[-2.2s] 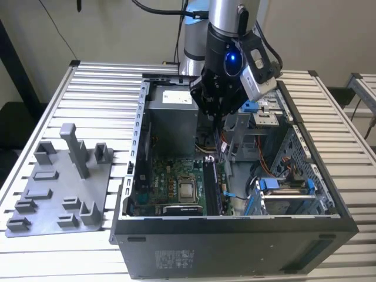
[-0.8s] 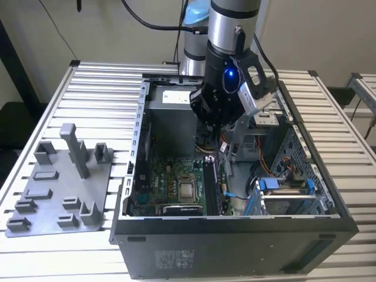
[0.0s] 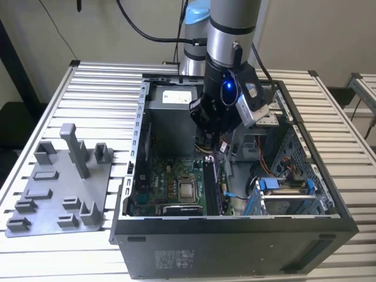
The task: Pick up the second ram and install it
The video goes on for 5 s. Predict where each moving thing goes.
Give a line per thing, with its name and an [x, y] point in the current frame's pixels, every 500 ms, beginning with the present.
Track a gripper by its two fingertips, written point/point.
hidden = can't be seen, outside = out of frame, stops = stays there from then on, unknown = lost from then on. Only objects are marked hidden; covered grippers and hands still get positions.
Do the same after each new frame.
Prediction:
RAM stick: [216, 162] [215, 164] [215, 167] [214, 170] [214, 171] [214, 172] [214, 173] [213, 174] [213, 175] [212, 177] [212, 179]
black robot gripper: [213, 152]/[217, 152] [212, 155]/[217, 155] [212, 158]/[216, 158] [211, 161]/[216, 161] [211, 162]/[216, 162] [211, 163]/[216, 163] [211, 164]/[215, 164] [211, 165]/[215, 165] [210, 166]/[215, 166] [210, 169]/[214, 169] [209, 171]/[214, 171]

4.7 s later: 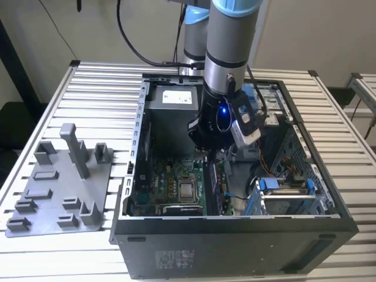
RAM stick: [212, 178] [212, 179] [212, 181] [212, 184] [213, 186] [213, 189] stops
black robot gripper: [209, 170]/[214, 170] [209, 172]/[213, 172] [209, 174]/[214, 174] [210, 176]/[215, 176] [210, 179]/[215, 179] [210, 183]/[215, 183] stops

